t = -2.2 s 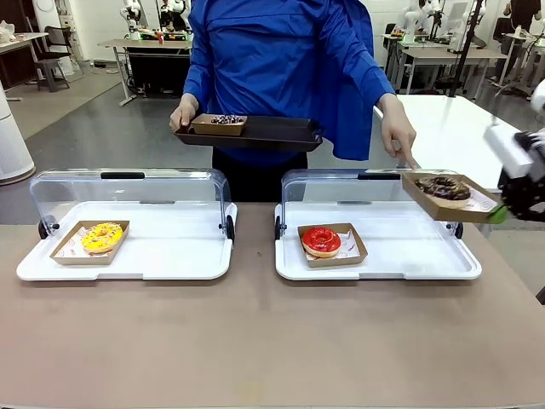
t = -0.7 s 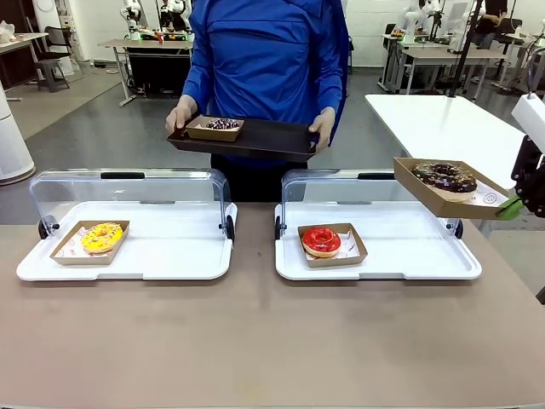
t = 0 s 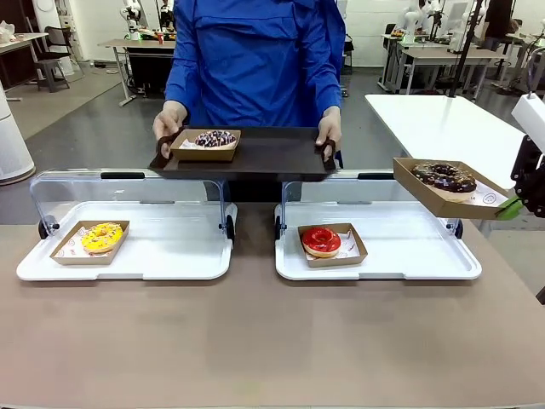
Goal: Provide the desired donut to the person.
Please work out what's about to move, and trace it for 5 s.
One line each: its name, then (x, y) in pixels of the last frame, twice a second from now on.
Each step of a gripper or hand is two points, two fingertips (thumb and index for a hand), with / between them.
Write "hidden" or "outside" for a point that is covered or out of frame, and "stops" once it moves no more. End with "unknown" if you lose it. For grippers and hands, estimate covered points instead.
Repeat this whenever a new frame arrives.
chocolate donut in cardboard box: (452, 187) (452, 187) (452, 187) (452, 187) (400, 156) (326, 118) (297, 135) (287, 148) (287, 152) stops
human hand on the left: (175, 131)/(167, 158) (173, 143)/(164, 169) (168, 143)/(166, 169) (164, 144)/(167, 169) (164, 144)/(167, 169) (164, 144)/(167, 169) (164, 144)/(167, 169) (164, 144)/(167, 169) (165, 143)/(168, 168) stops
robot's right gripper: (501, 216)/(501, 217) (501, 216)/(501, 217) (501, 216)/(501, 217) (501, 216)/(501, 217) (467, 189)/(467, 190) (325, 122)/(325, 123) (300, 145)/(300, 145) (305, 156)/(305, 156) (302, 162)/(302, 163) (297, 151)/(299, 171) (297, 144)/(302, 169)

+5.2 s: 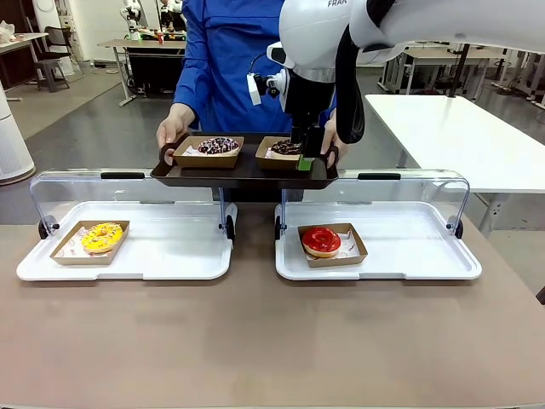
chocolate donut in cardboard box: (285, 153) (289, 146) (301, 138) (335, 127) (383, 120) (410, 126) (422, 134) (434, 138) stops
white-sprinkled dark donut in cardboard box: (209, 152) (216, 143) (233, 135) (285, 131) (368, 134) (416, 146) (436, 153) (452, 155) stops
dark serving tray with handles: (246, 161) (251, 153) (268, 144) (315, 137) (383, 134) (421, 141) (436, 148) (447, 151) stops
human hand on the left: (169, 141)/(170, 164) (178, 133)/(178, 154) (195, 127)/(197, 145) (252, 130)/(256, 144) (359, 145)/(357, 153) (423, 159)/(414, 164) (445, 161)/(437, 168) (462, 157)/(453, 168) (452, 159)/(442, 168) (435, 163)/(424, 169) (422, 165)/(411, 170)
human hand on the right: (322, 153)/(330, 166) (323, 147)/(330, 160) outside outside (386, 113)/(395, 113) (391, 119)/(400, 119) outside outside outside outside (402, 130)/(412, 133)
robot's right gripper: (296, 143)/(302, 167) (296, 143)/(303, 167) (296, 143)/(303, 167) (296, 143)/(303, 167) (296, 143)/(303, 167) (316, 133)/(316, 153) (417, 134)/(411, 151) (465, 151)/(456, 174) (468, 146)/(460, 170) (470, 141)/(460, 165) (470, 140)/(459, 165)

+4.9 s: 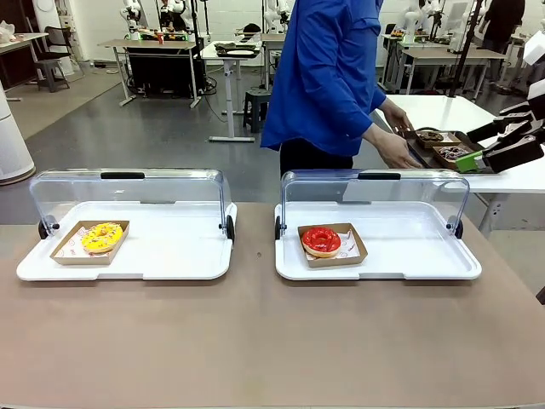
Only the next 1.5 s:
human hand on the left: (422, 166)/(410, 170) (404, 167)/(396, 174) (370, 174)/(364, 181) (366, 175)/(359, 182)

